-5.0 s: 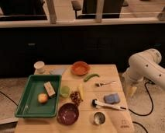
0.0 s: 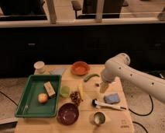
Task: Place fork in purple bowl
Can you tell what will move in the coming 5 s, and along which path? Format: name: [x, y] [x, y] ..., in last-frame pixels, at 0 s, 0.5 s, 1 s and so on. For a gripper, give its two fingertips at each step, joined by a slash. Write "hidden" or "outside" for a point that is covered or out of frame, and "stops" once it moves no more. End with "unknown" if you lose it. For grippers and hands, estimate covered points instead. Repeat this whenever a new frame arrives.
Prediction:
robot's right gripper: [102, 91]/[102, 74] [105, 86]/[104, 70] [108, 85]/[103, 70] [111, 86]/[104, 71] [109, 87]/[103, 73] [109, 89]/[103, 74] [109, 91]/[104, 77] [110, 93]/[104, 78] [110, 93]/[105, 79] stops

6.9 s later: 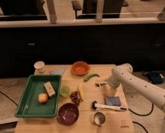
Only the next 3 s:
robot's right gripper: [111, 97]/[105, 82] [111, 96]/[104, 81] [110, 94]/[104, 81] [110, 94]/[104, 81] [109, 92]/[104, 82] [109, 92]/[104, 83] [107, 90]/[104, 85]

